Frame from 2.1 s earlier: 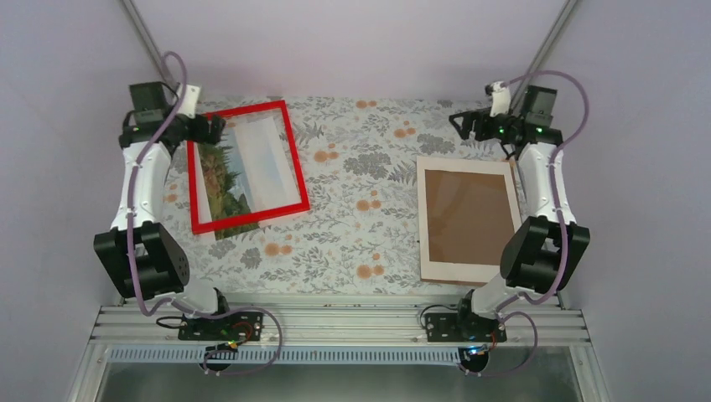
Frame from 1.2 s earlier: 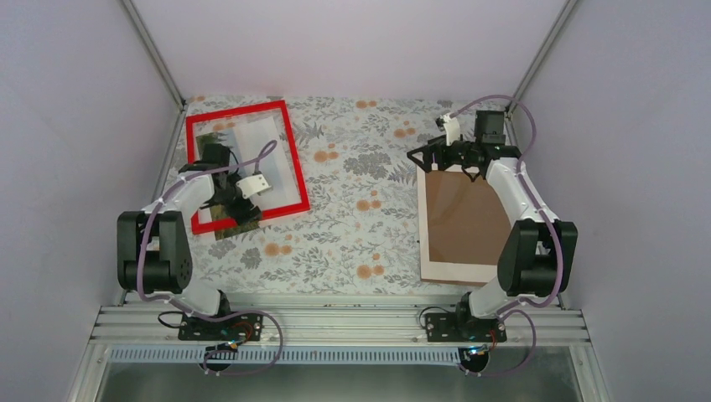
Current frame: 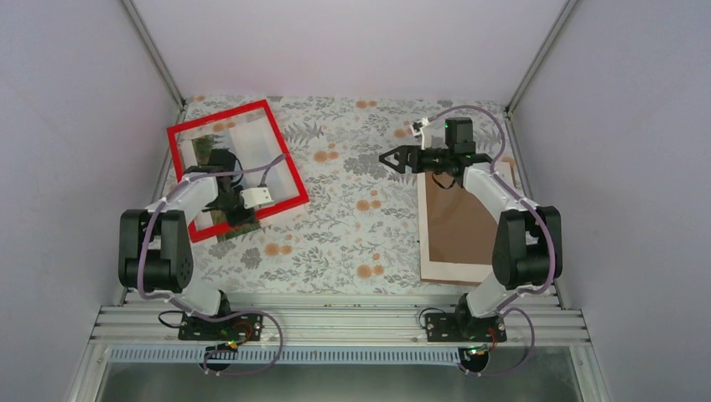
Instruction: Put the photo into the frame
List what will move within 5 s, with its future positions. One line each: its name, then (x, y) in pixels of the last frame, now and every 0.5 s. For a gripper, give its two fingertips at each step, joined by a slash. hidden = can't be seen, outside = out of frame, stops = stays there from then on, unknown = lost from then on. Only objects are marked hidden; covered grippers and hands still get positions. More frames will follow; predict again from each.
red wooden picture frame: (233, 168) (263, 138) (306, 139) (321, 126) (346, 101) (364, 67) (333, 162) (326, 202) (328, 210) (331, 203) (332, 186)
robot's left gripper: (252, 214)/(254, 220) (280, 198)/(281, 204) (312, 207)/(312, 214) (323, 198)/(324, 205) (314, 146)/(327, 183) (221, 110)/(256, 126) (162, 98)/(199, 104) (272, 148)/(289, 161) (294, 173)/(303, 180) (292, 168)/(296, 169) (288, 169)/(292, 169)
robot's right gripper: (380, 158)/(395, 157) (363, 157)/(376, 166) (357, 150)/(367, 158) (361, 144)/(363, 146) (383, 115)/(387, 115) (394, 98)/(399, 92) (384, 174)/(384, 168) (378, 208)/(378, 203) (379, 211)/(378, 207) (389, 214)/(383, 192) (400, 213)/(407, 177)

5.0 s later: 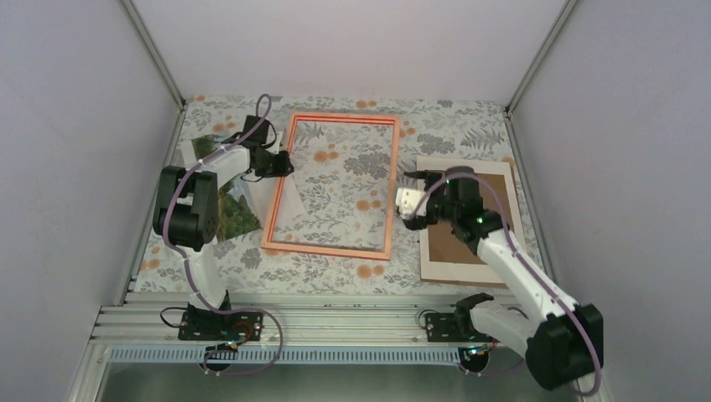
robot's left gripper: (288, 170)/(293, 169) (283, 179)/(288, 178) (275, 174)/(302, 176) (338, 162)/(363, 178) (409, 219)/(424, 236) (419, 250)/(432, 258) (416, 255)/(430, 260) (419, 262)/(426, 264) (419, 264)/(420, 265) (424, 261)/(426, 262) (432, 251)/(438, 253)
robot's right gripper: (399, 211)/(407, 175) (370, 191)/(388, 176) (385, 189)/(402, 192) (390, 194)/(406, 201) (451, 200)/(470, 197) (462, 252)/(479, 253) (462, 250)/(477, 255) stops

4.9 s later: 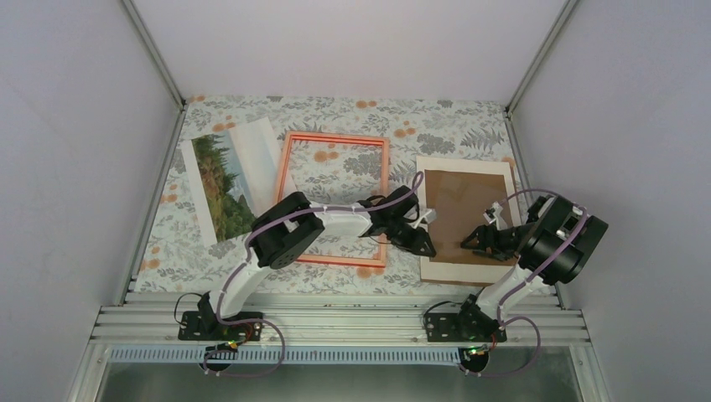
clear plastic sheet: (471, 220) (473, 218) (466, 203) (407, 193) (368, 190) (353, 192) (346, 195) stops
robot's left gripper: (430, 254)/(435, 256) (441, 240)/(447, 241) (431, 212)/(431, 212) (370, 180)/(370, 180) (324, 184)/(324, 184) (308, 185)/(308, 184) (304, 190)/(304, 190) stops
robot's right gripper: (461, 248)/(474, 256) (461, 248)/(474, 256) (474, 219)/(494, 223) (475, 201)/(496, 202) (439, 190)/(454, 195) (418, 193)/(430, 199) (405, 200)/(415, 204) stops

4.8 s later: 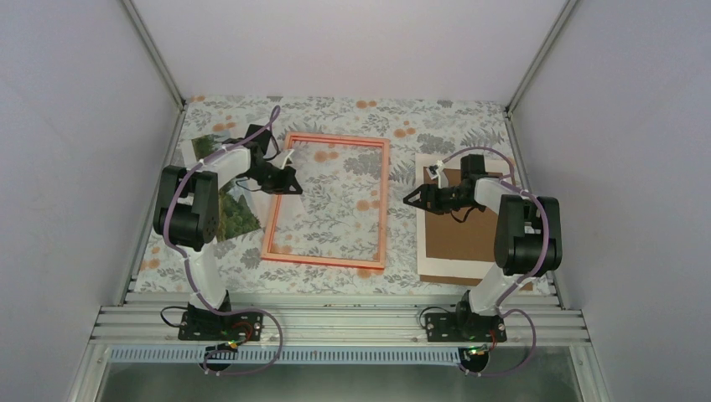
clear plastic sheet: (343, 197) (341, 197) (340, 197) (339, 197) (339, 197) (339, 199) (339, 199) (340, 199) (343, 194) (349, 180) (360, 175)
robot's left gripper: (301, 192)/(301, 192) (297, 191)/(297, 191) (296, 192)/(296, 191) (294, 192)/(295, 192) (294, 192)/(294, 192) (294, 196)/(295, 196) (295, 198)/(296, 198) (296, 199)/(296, 199) (302, 191)/(302, 191) (313, 165)/(313, 165) (346, 132)/(346, 132)
robot's right gripper: (404, 200)/(414, 204) (404, 200)/(414, 204) (404, 200)/(414, 204) (404, 201)/(414, 204) (403, 201)/(413, 204) (403, 201)/(413, 204) (397, 200)/(406, 203) (383, 193)/(392, 195) (390, 179)/(396, 180) (398, 163)/(410, 169) (433, 164)/(449, 173)

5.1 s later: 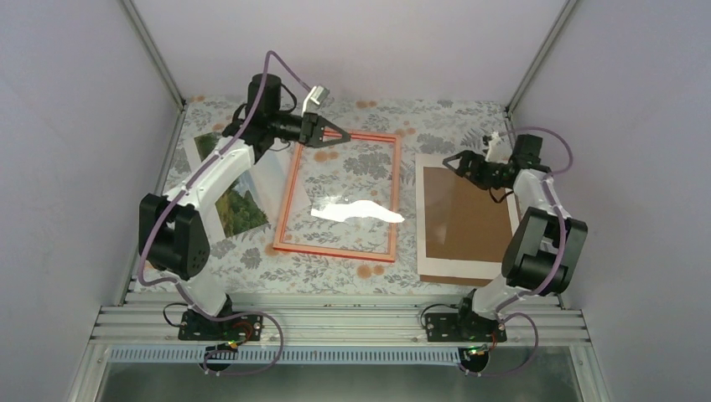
clear plastic sheet: (363, 175) (358, 191) (352, 193) (350, 193) (349, 192) (348, 192) stops
robot's left gripper: (349, 138)/(349, 138) (331, 187)/(331, 187) (319, 195)/(319, 195) (319, 193)/(319, 193) (318, 192)/(318, 191) (315, 192)/(315, 192) (313, 189)/(314, 189) stops
robot's right gripper: (444, 162)/(461, 172) (447, 171)/(464, 181) (425, 176)/(441, 182) (422, 178)/(437, 184) (419, 181)/(433, 187) (418, 181)/(432, 187) (417, 182)/(432, 187) (416, 182)/(431, 187) (416, 182)/(431, 187) (410, 183)/(425, 188) (408, 184)/(422, 189)

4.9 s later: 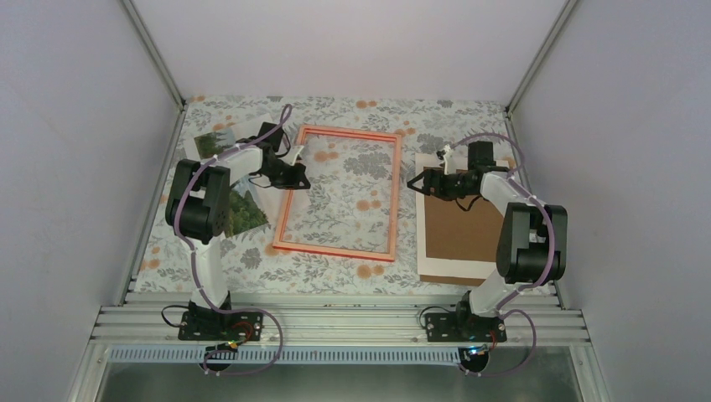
robot's left gripper: (309, 186)/(309, 186) (308, 186)/(308, 186) (306, 186)/(306, 186) (306, 186)/(307, 186) (300, 183)/(313, 184) (290, 180)/(316, 186) (271, 173)/(300, 185) (265, 190)/(292, 204) (269, 195)/(296, 208) (263, 168)/(292, 180) (302, 167)/(320, 189)
robot's right gripper: (408, 184)/(422, 189) (408, 184)/(422, 189) (408, 184)/(423, 189) (405, 186)/(420, 190) (404, 186)/(419, 190) (404, 186)/(419, 189) (402, 186)/(417, 189) (400, 186)/(414, 189) (400, 187)/(415, 189) (400, 186)/(416, 187) (419, 192)/(439, 188)

